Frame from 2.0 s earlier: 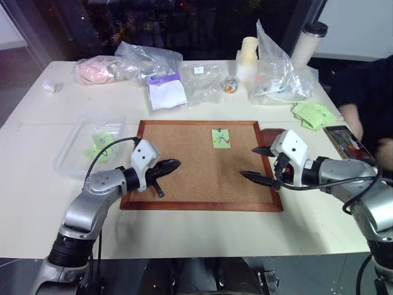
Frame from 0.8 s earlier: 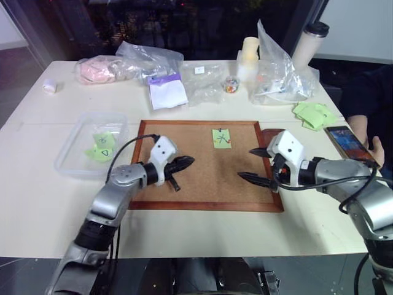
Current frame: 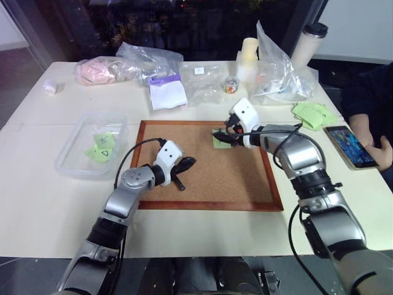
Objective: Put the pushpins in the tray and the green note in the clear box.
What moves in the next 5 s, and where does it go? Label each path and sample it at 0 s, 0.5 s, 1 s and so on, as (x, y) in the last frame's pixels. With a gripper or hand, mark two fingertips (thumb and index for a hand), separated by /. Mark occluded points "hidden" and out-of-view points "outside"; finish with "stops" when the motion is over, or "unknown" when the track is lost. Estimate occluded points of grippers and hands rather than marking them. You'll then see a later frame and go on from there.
black pushpin: (219, 130) (217, 130) (214, 130) (214, 130) (214, 130) (220, 113) (244, 123) (263, 140) hidden hidden hidden
right gripper: (212, 134)/(225, 122) (209, 135)/(219, 126) (212, 130)/(216, 128) (209, 133)/(216, 128) (211, 130)/(214, 128) (218, 112)/(220, 111) (242, 123)/(243, 121) (260, 140)/(262, 138) (249, 142)/(254, 137) (236, 143)/(244, 137) (223, 144)/(233, 137)
hand on the left: (372, 141)/(366, 148) (359, 136)/(354, 144) outside outside outside outside outside outside outside outside outside
hand on the right: (383, 138)/(367, 148) (368, 134)/(359, 146) (351, 134)/(354, 143) outside (353, 137)/(356, 144) (356, 138)/(358, 144) (358, 139)/(361, 146) (360, 141)/(362, 147) (360, 141)/(363, 148) stops

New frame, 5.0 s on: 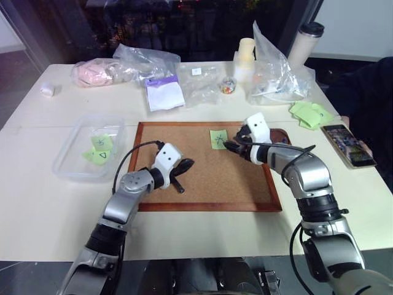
green note with asterisk: (219, 140) (219, 140) (219, 140) (219, 139) (219, 139) (220, 139) (220, 139) (218, 139) (218, 139) (222, 133) (228, 139)
red pushpin: (227, 141) (226, 141) (225, 141) (259, 130) (273, 132) (272, 137) (275, 136) (274, 136) (274, 136) (275, 136) (278, 136)
yellow pushpin: (213, 143) (213, 143) (213, 143) (214, 143) (214, 143) (214, 143) (215, 143) (213, 143) (212, 143) (216, 137) (222, 147)
left gripper: (193, 160)/(194, 162) (193, 161)/(194, 163) (192, 161)/(193, 163) (193, 161)/(194, 163) (194, 161)/(195, 163) (194, 161)/(195, 163) (195, 161)/(196, 163) (193, 162)/(194, 163) (192, 162)/(193, 164) (195, 161)/(200, 166) (205, 149)/(215, 155)
right gripper: (223, 144)/(233, 137) (219, 143)/(228, 138) (223, 142)/(225, 140) (257, 130)/(259, 128) (269, 131)/(274, 128) (252, 139)/(262, 133) (222, 141)/(234, 133) (207, 145)/(219, 138) (210, 145)/(214, 141) (214, 138)/(216, 135) (219, 147)/(221, 145)
hand on the right: (360, 141)/(365, 149) (370, 154)/(341, 160) (372, 149)/(363, 140) outside outside outside outside outside outside outside outside

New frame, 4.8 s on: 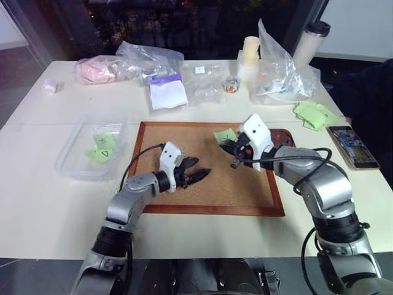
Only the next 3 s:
green note with asterisk: (227, 138) (229, 141) (222, 147) (215, 154) (204, 160) (192, 158) (158, 130)
yellow pushpin: (222, 145) (222, 149) (242, 141) (261, 134) (278, 132) (273, 139) hidden
left gripper: (198, 159)/(211, 170) (216, 135)/(221, 134) (214, 141)/(218, 141) (213, 146)/(215, 148) (206, 153)/(207, 154) (195, 151)/(196, 153) (160, 122)/(161, 124)
right gripper: (219, 146)/(221, 143) (220, 150)/(222, 147) (239, 142)/(241, 139) (258, 133)/(260, 131) (275, 131)/(277, 129) (269, 140)/(279, 133) (240, 138)/(256, 124)

